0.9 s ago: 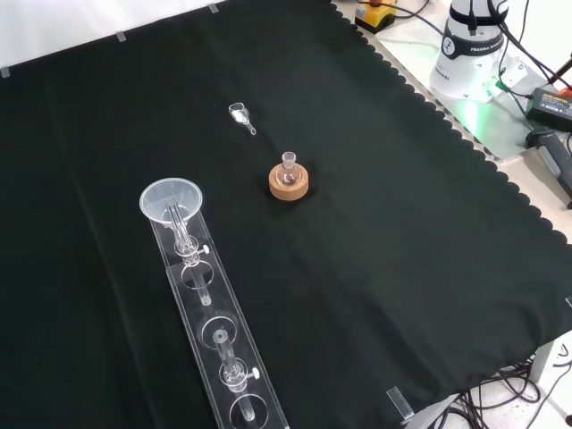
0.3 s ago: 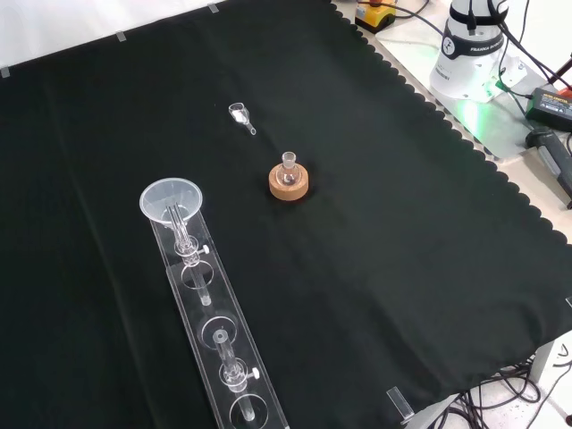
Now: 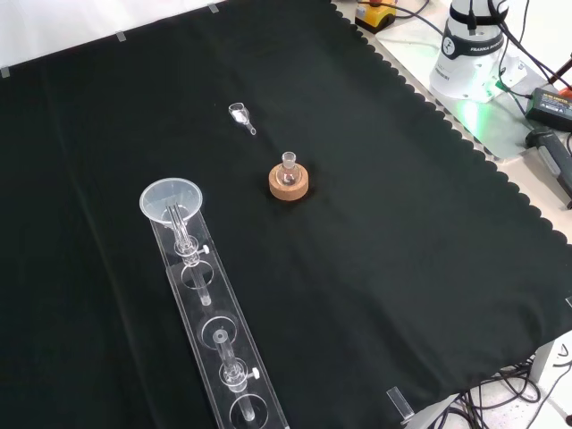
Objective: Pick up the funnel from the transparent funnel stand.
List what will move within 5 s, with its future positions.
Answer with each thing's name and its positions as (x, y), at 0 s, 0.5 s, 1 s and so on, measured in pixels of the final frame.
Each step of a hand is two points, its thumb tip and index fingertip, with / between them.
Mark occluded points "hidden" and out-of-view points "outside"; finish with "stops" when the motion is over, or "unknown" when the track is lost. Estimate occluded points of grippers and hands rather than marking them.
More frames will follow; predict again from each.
five-fingered robot hand: outside outside outside (256, 33)/(156, 4) (238, 67)/(130, 44) (199, 144)/(99, 126) (194, 175)/(97, 164) (206, 200)/(113, 193) (214, 215)/(125, 206) (213, 225)/(127, 214) (213, 236)/(129, 221)

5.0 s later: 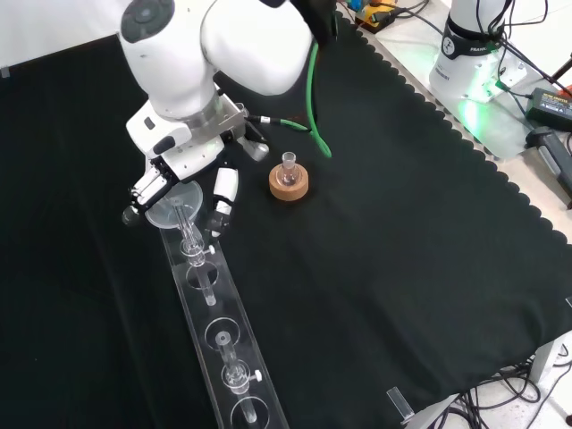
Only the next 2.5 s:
translucent plastic funnel: (175, 209) (186, 204) (197, 198) (198, 156) (199, 113) (200, 88)
transparent acrylic funnel stand: (221, 324) (219, 322) (216, 320) (216, 317) (216, 313) (215, 311)
glass dropping funnel with white stopcock: (195, 254) (199, 252) (203, 249) (203, 247) stops
glass dropping funnel with white stopcock: (237, 376) (228, 378) (219, 379) (218, 376) stops
five-fingered robot hand: (213, 236)/(129, 221) (220, 231)/(143, 211) (227, 227)/(156, 202) (227, 182)/(154, 154) (228, 138)/(152, 106) (228, 111)/(151, 77)

